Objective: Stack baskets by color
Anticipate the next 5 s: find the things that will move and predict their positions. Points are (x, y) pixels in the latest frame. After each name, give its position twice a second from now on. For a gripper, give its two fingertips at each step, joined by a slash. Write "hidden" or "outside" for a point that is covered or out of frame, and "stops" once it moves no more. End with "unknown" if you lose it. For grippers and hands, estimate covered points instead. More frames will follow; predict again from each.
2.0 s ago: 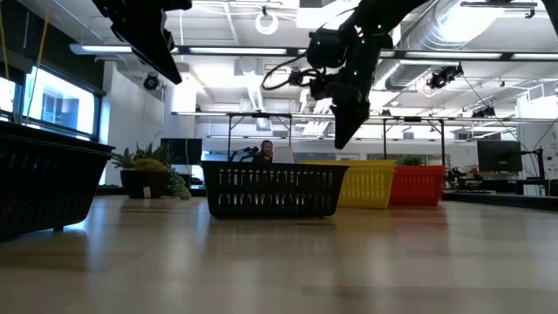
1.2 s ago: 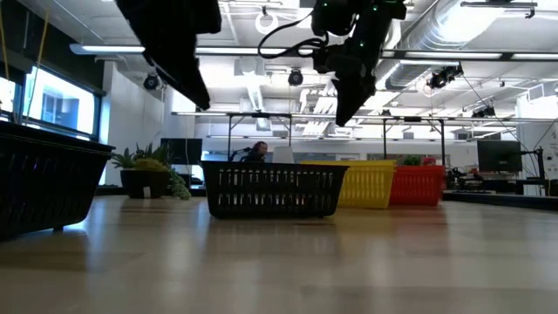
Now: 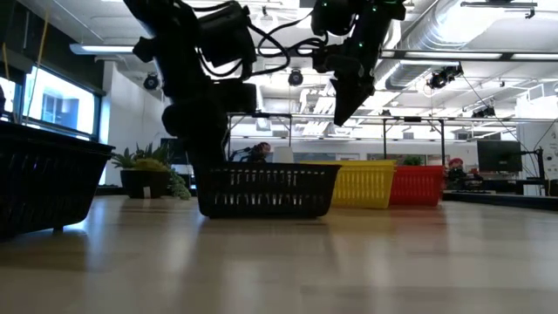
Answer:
black plastic basket: (266, 189) (244, 189) (192, 144) (146, 105) (102, 70) (58, 36) (45, 22) (41, 34) (42, 51) (34, 81) (29, 116)
robot's left gripper: (227, 175)/(228, 176) (218, 177)/(218, 177) (193, 134)/(193, 134) (133, 90)/(133, 90) (84, 70)/(84, 70) (32, 52)/(32, 52) (24, 45)/(24, 45) (16, 51)/(16, 51) (22, 66)/(22, 66) (19, 85)/(19, 85) (15, 99)/(15, 99)

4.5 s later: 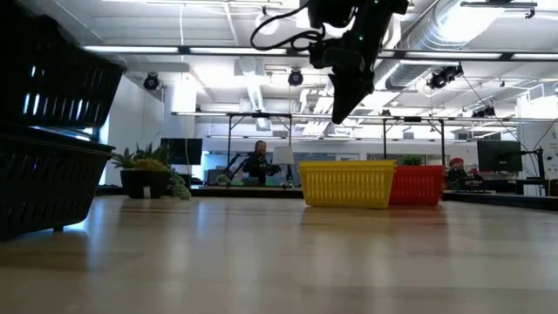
black plastic basket: (34, 81) (29, 116) (24, 151) (23, 167) stops
robot's left gripper: (19, 85)/(19, 85) (15, 99)/(15, 99) (5, 130)/(4, 130) (25, 133)/(9, 129) (45, 118)/(19, 109) (61, 105)/(36, 94) (123, 96)/(106, 93) (184, 67)/(178, 68) (192, 67)/(188, 67) (195, 70)/(193, 71) (194, 71)/(191, 71)
robot's right gripper: (336, 123)/(338, 123) (336, 123)/(338, 123) (336, 123)/(338, 123) (336, 123)/(338, 123) (336, 122)/(337, 123) (335, 123)/(338, 124) (377, 137)/(380, 137) (419, 142)/(421, 141) (443, 151)/(444, 150) (427, 160)/(429, 160) (419, 164)/(421, 163)

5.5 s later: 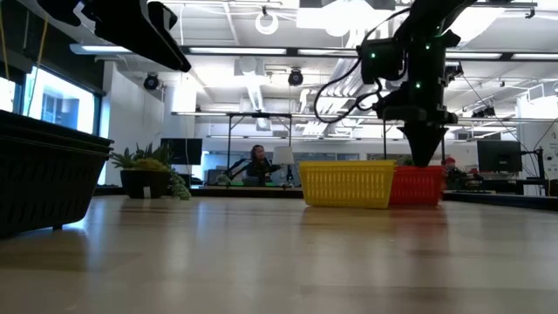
yellow plastic basket: (348, 184) (348, 184) (348, 184) (348, 184) (348, 184) (348, 184) (348, 184) (348, 184) (378, 184) (405, 184) (428, 184)
robot's right gripper: (420, 167)/(423, 167) (431, 176)/(434, 175) (436, 174)/(439, 173) (433, 173)/(436, 171) (424, 155)/(427, 154) (374, 137)/(377, 137) (353, 134)/(356, 135) (374, 168)/(377, 169) (406, 174)/(408, 173) (438, 172)/(441, 170) (471, 164)/(474, 161)

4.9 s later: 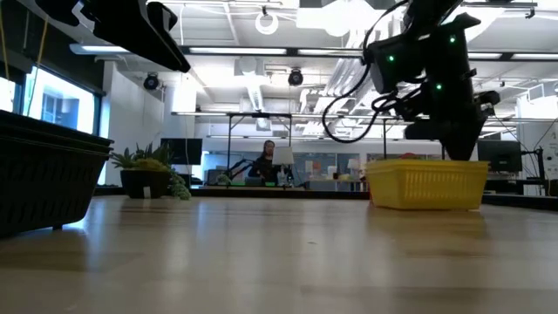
yellow plastic basket: (427, 184) (431, 184) (431, 184) (431, 184) (434, 184) (451, 184) stops
robot's left gripper: (194, 72)/(190, 72) (193, 72)/(190, 72) (193, 72)/(190, 72) (193, 72)/(190, 72) (193, 72)/(190, 72) (193, 72)/(189, 72) (156, 99)/(149, 96) (63, 129)/(50, 124) (5, 126)/outside (69, 124)/(51, 119) (87, 157)/(69, 155)
robot's right gripper: (462, 166)/(465, 164) (479, 158)/(483, 155) (407, 144)/(411, 143) (357, 147)/(360, 147) (366, 182)/(369, 181) (382, 182)/(385, 181) (366, 176)/(369, 175) (357, 150)/(360, 151) stops

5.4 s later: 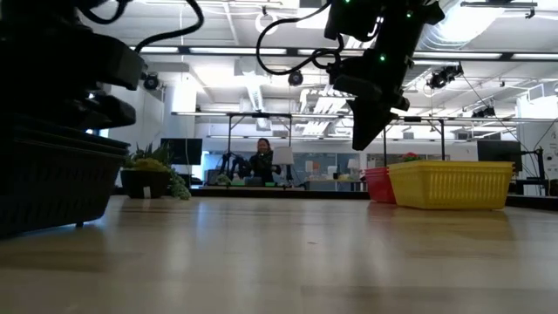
black plastic basket: (37, 169) (119, 170) (151, 177) (132, 179) (119, 179) stops
black plastic basket: (37, 181) (119, 179) (151, 182) (132, 184) (119, 184) stops
robot's left gripper: (92, 180)/(86, 180) (172, 169)/(172, 169) (195, 166)/(195, 166) (150, 176)/(150, 176) (142, 176)/(142, 176) (142, 176)/(139, 177) (144, 176)/(139, 178) (146, 172)/(142, 173) (161, 129)/(159, 126) (181, 78)/(177, 71) (166, 74)/(161, 65)
robot's right gripper: (357, 149)/(360, 149) (357, 149)/(359, 148) (355, 148)/(358, 148) (355, 148)/(358, 148) (355, 148)/(358, 148) (355, 148)/(358, 148) (356, 148)/(359, 148) (359, 150)/(362, 149) (356, 139)/(357, 139) (383, 116)/(384, 118) (400, 96)/(400, 100)

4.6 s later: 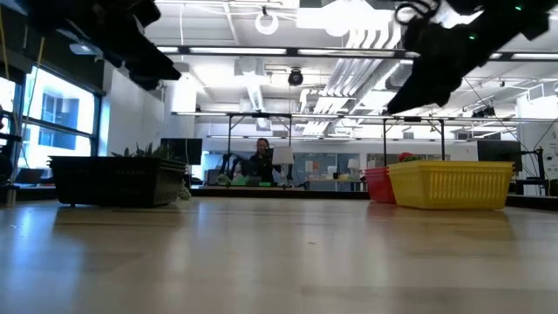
robot's left gripper: (179, 75)/(175, 68) (164, 76)/(158, 68) (152, 86)/(145, 77) (150, 72)/(143, 67) (153, 85)/(149, 83) (152, 101)/(150, 99) stops
robot's right gripper: (388, 111)/(389, 113) (401, 98)/(400, 101) (405, 115)/(404, 118) (410, 127)/(409, 129) (415, 113)/(414, 115) (423, 107)/(423, 109) (426, 116)/(427, 118) stops

